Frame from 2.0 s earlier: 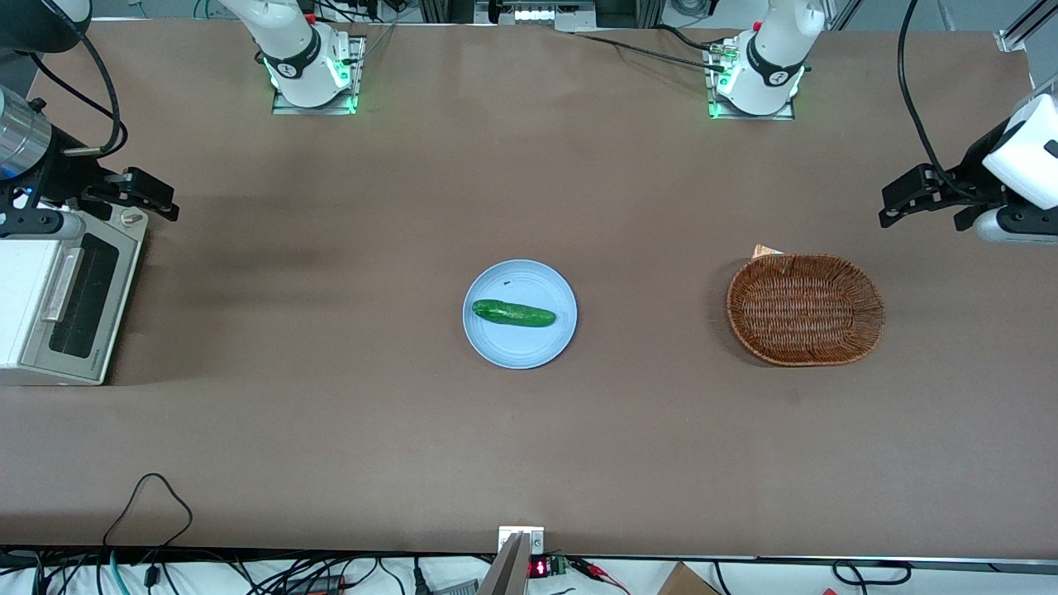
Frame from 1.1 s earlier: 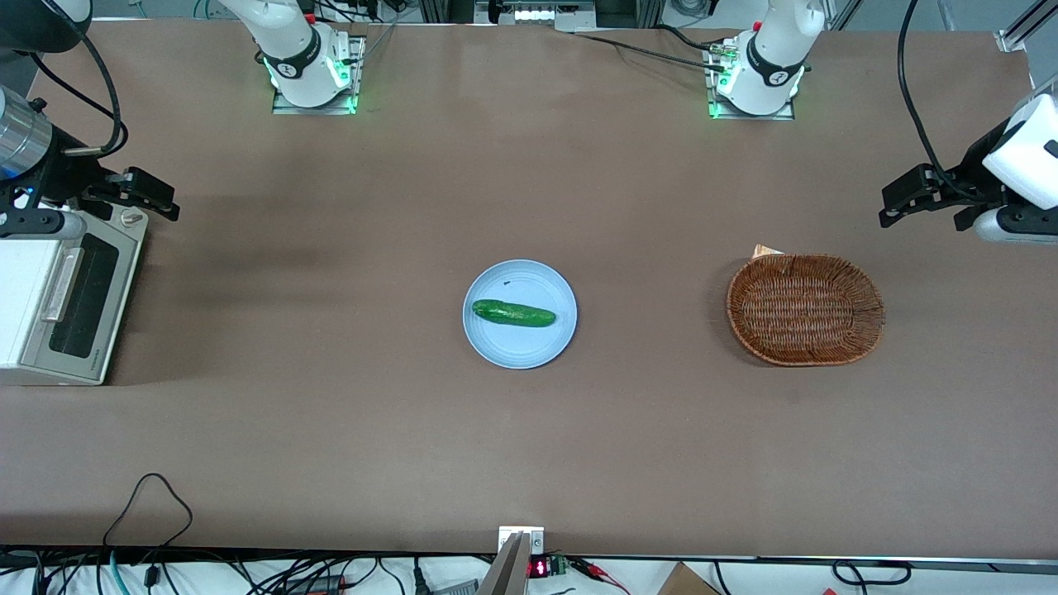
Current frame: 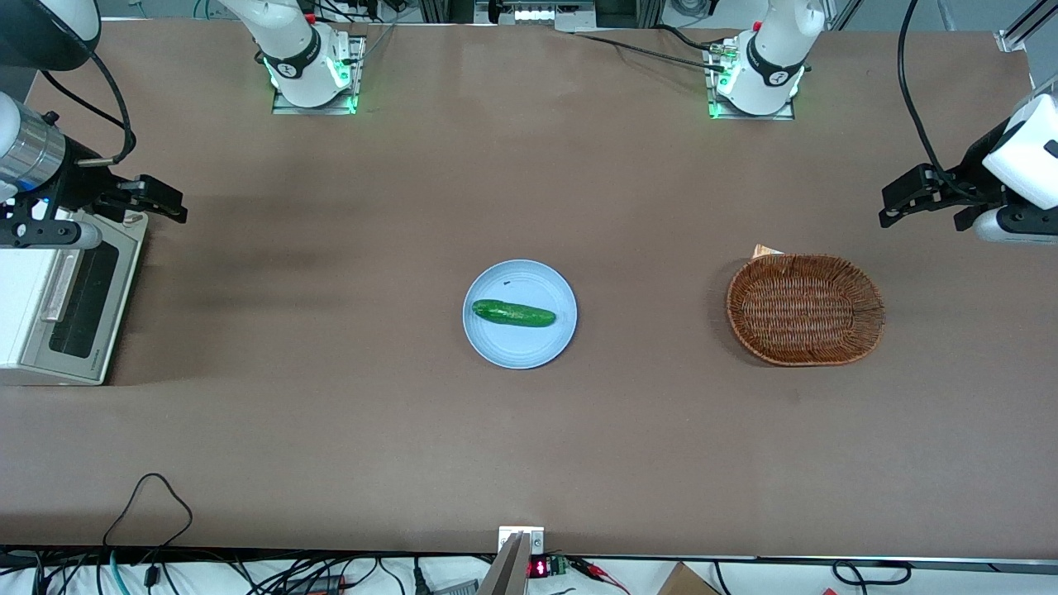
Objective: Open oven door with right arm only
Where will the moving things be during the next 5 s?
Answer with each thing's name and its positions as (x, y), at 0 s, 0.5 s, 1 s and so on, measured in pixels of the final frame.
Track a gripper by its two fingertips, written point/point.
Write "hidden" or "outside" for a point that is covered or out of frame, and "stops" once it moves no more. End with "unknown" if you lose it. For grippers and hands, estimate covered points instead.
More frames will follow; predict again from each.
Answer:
left gripper: (183, 223)/(187, 212) (168, 219)/(171, 209) (150, 210)/(154, 200) (111, 224)/(114, 214) (82, 279)/(85, 269) (77, 288)/(80, 278) (67, 289)/(70, 279) (60, 289)/(64, 279) (63, 289)/(66, 279) (68, 289)/(72, 279) (87, 291)/(91, 281)

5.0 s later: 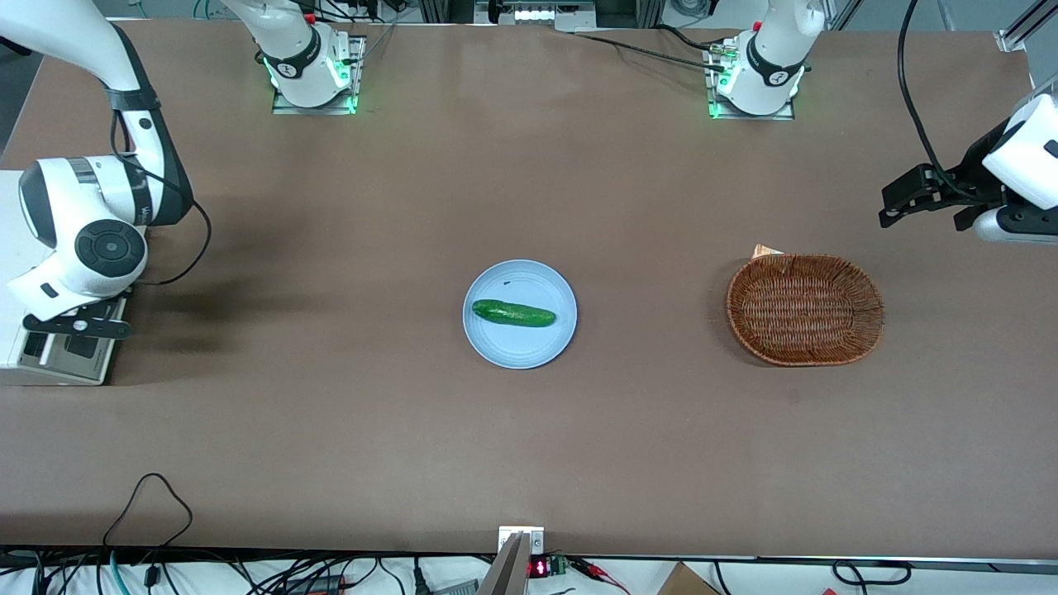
toaster oven door: (91, 297) (115, 299) (140, 304) (147, 308) (154, 312) stops
left gripper: (86, 291)/(89, 281) (135, 295)/(138, 286) (174, 304)/(178, 294) (187, 308)/(190, 298) (199, 312)/(203, 302) (206, 313)/(210, 303) (216, 311)/(219, 301) (205, 286)/(209, 275) (169, 245)/(172, 233) (168, 218)/(171, 206) (188, 210)/(192, 198)

